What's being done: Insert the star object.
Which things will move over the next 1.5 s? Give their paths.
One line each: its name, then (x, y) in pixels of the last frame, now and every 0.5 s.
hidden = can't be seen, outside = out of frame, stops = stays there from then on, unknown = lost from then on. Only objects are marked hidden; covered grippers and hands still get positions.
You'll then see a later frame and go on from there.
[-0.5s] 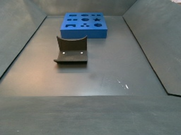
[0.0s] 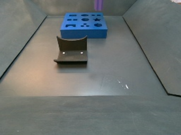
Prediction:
purple star peg: (98, 5) (99, 10) (98, 10) (97, 10)

